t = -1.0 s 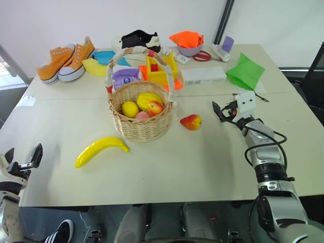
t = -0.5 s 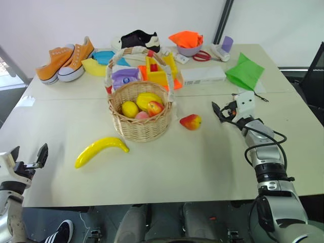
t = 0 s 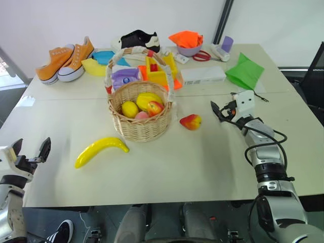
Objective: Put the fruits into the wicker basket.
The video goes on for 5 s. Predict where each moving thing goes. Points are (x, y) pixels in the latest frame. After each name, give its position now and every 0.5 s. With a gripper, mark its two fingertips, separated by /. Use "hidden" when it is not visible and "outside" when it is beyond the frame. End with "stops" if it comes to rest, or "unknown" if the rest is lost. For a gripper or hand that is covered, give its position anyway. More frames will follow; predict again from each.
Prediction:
red and yellow pear: (191, 122) (191, 122) (192, 122) (193, 122) (193, 122) (194, 122) (193, 122) (193, 124) (164, 110) (140, 114) (127, 116)
left gripper: (22, 139)/(49, 137) (76, 140)/(93, 156) (99, 142)/(112, 163) (105, 143)/(118, 163) (103, 141)/(117, 161) (102, 142)/(116, 161) (100, 141)/(114, 159) (95, 136)/(111, 154) (89, 131)/(107, 146) (86, 129)/(105, 143) (91, 135)/(107, 147)
right gripper: (211, 101)/(231, 93) (197, 124)/(209, 108) (188, 126)/(199, 110) (186, 127)/(197, 114) (193, 127)/(203, 115) (189, 126)/(199, 114) (185, 127)/(195, 114) (185, 132)/(195, 116) (173, 127)/(183, 108) (179, 143)/(186, 120) (183, 160)/(187, 134)

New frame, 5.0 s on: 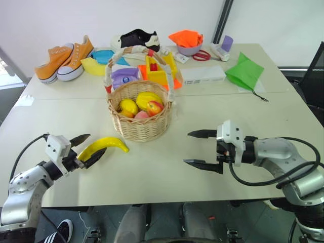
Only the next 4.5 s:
red and yellow pear: (127, 116) (127, 116) (128, 116) (131, 115) (130, 115) (127, 116) (130, 114) (140, 112) (204, 107) (223, 104)
yellow banana: (100, 148) (99, 147) (93, 128) (117, 85) (131, 83) (133, 96) (138, 100) (148, 97) (216, 95) (236, 94)
wicker basket: (141, 103) (141, 103) (142, 103) (145, 103) (144, 103) (141, 103) (144, 102) (153, 99) (222, 96) (243, 94)
yellow lemon: (129, 107) (129, 107) (130, 107) (133, 106) (132, 106) (129, 106) (131, 105) (140, 103) (204, 97) (222, 94)
yellow starfruit: (149, 102) (149, 102) (150, 102) (152, 101) (151, 101) (148, 101) (151, 100) (159, 96) (223, 93) (243, 92)
red and yellow apple: (155, 109) (155, 109) (156, 109) (158, 108) (157, 108) (155, 108) (157, 108) (167, 104) (234, 103) (254, 104)
pink peach: (142, 117) (142, 117) (143, 117) (145, 117) (144, 117) (142, 117) (145, 116) (156, 113) (221, 110) (240, 109)
left gripper: (91, 135)/(107, 147) (90, 143)/(101, 152) (82, 134)/(97, 136) (106, 94)/(121, 95) (107, 94)/(123, 98) (78, 113)/(96, 123) (67, 126)/(85, 138) (77, 124)/(95, 136) (114, 124)/(126, 140) (125, 124)/(136, 142)
right gripper: (183, 160)/(187, 134) (180, 152)/(187, 126) (180, 141)/(188, 117) (179, 121)/(191, 100) (176, 116)/(190, 97) (171, 105)/(189, 91) (166, 88)/(184, 77) (179, 85)/(188, 80) (252, 89)/(260, 88) (268, 96)/(290, 90)

